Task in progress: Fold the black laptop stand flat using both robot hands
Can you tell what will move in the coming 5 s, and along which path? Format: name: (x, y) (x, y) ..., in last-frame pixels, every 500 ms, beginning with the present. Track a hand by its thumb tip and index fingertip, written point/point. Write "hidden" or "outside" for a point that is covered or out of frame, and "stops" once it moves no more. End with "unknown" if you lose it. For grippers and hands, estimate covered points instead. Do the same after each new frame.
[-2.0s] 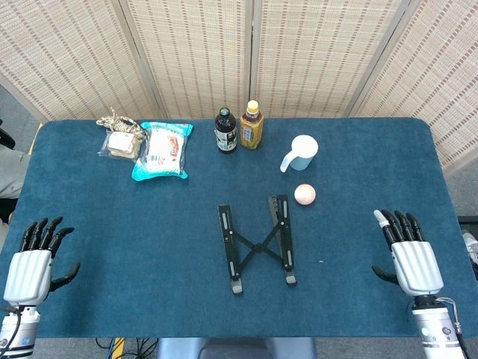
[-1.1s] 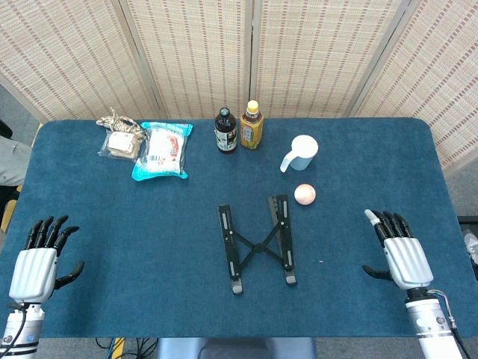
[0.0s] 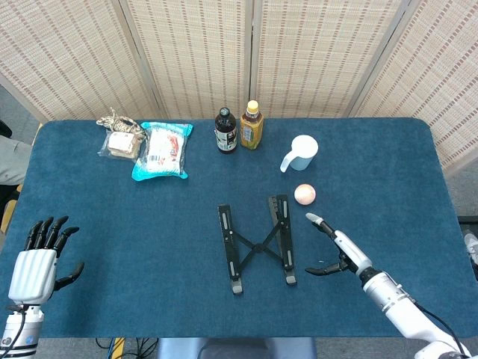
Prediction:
black laptop stand: (258, 244) (258, 244) (258, 244) (242, 245) (225, 247) (218, 249) (218, 249) (218, 249) (217, 251) (218, 255) (219, 256)
right robot hand: (305, 269)/(307, 215) (294, 270)/(294, 221) (294, 277)/(293, 229) (276, 282)/(274, 233) (263, 287)/(259, 236) (268, 279)/(263, 227) (268, 256)/(267, 204) (248, 240)/(249, 191) (244, 247)/(238, 194) (254, 291)/(233, 229) (262, 320)/(234, 254)

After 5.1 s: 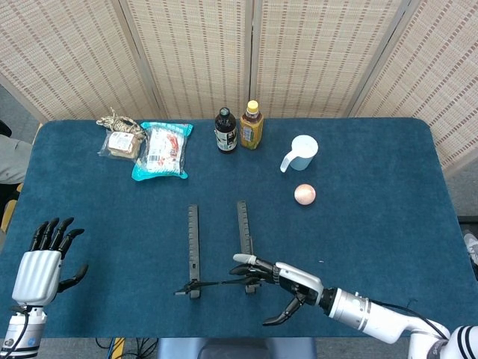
left robot hand: (87, 266)/(84, 230) (87, 265)/(84, 230) (87, 266)/(84, 231) (89, 266)/(85, 230) (96, 264)/(95, 229) (109, 261)/(111, 227) (139, 268)/(147, 239) (156, 283)/(165, 259) (167, 292)/(178, 268) (174, 298)/(186, 275) (178, 303)/(190, 279)
right robot hand: (263, 324)/(235, 257) (262, 306)/(238, 242) (253, 297)/(233, 239) (252, 299)/(234, 248) (256, 291)/(239, 238) (263, 277)/(246, 218) (271, 264)/(257, 201) (273, 267)/(260, 206) (275, 269)/(261, 209) stops

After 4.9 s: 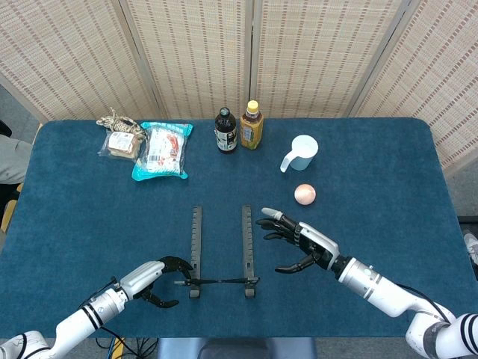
left robot hand: (178, 302)/(190, 278) (179, 305)/(192, 281) (166, 282)/(176, 256) (146, 261)/(152, 233) (131, 251)/(135, 223) (124, 245)/(127, 217) (123, 232)/(128, 206) (148, 230)/(161, 198) (170, 235)/(188, 197) (184, 237)/(203, 200) (185, 237)/(204, 199)
right robot hand: (276, 269)/(263, 210) (276, 270)/(264, 211) (280, 278)/(262, 219) (274, 288)/(251, 232) (255, 289)/(232, 235) (250, 264)/(239, 208) (256, 245)/(248, 185) (264, 257)/(237, 209) (268, 265)/(233, 227) (265, 267)/(231, 235) (258, 267)/(226, 240)

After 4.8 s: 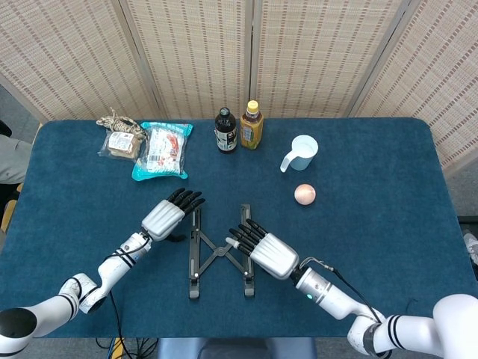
left robot hand: (186, 237)/(205, 200) (184, 236)/(202, 199) (187, 237)/(204, 199) (190, 237)/(205, 200) (191, 237)/(207, 200) (194, 239)/(210, 201) (183, 234)/(197, 195) (169, 229)/(181, 187) (158, 224)/(166, 181) (155, 224)/(162, 180) (154, 224)/(161, 180)
right robot hand: (259, 267)/(227, 239) (256, 268)/(223, 242) (255, 267)/(223, 239) (253, 267)/(218, 240) (247, 266)/(211, 239) (238, 264)/(202, 236) (236, 264)/(198, 240) (234, 264)/(195, 245) (232, 264)/(192, 253) (232, 265)/(191, 257) (231, 263)/(187, 255)

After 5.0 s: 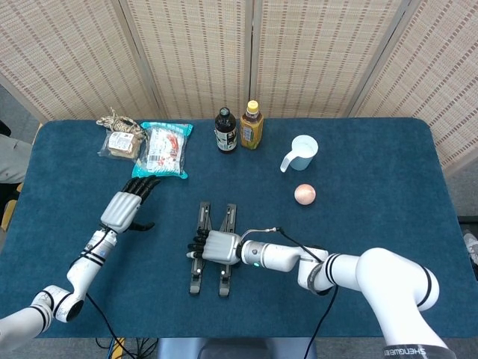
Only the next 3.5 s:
left robot hand: (154, 224)/(161, 180) (156, 224)/(162, 181) (157, 224)/(163, 181) (154, 223)/(159, 180) (140, 223)/(142, 179) (117, 230)/(113, 185) (95, 242)/(85, 195) (84, 258)/(72, 209)
right robot hand: (231, 263)/(187, 255) (227, 260)/(185, 251) (224, 259)/(184, 250) (231, 253)/(189, 233) (264, 236)/(236, 197) (312, 235)/(302, 185) (355, 249)/(359, 196) (375, 263)/(386, 207)

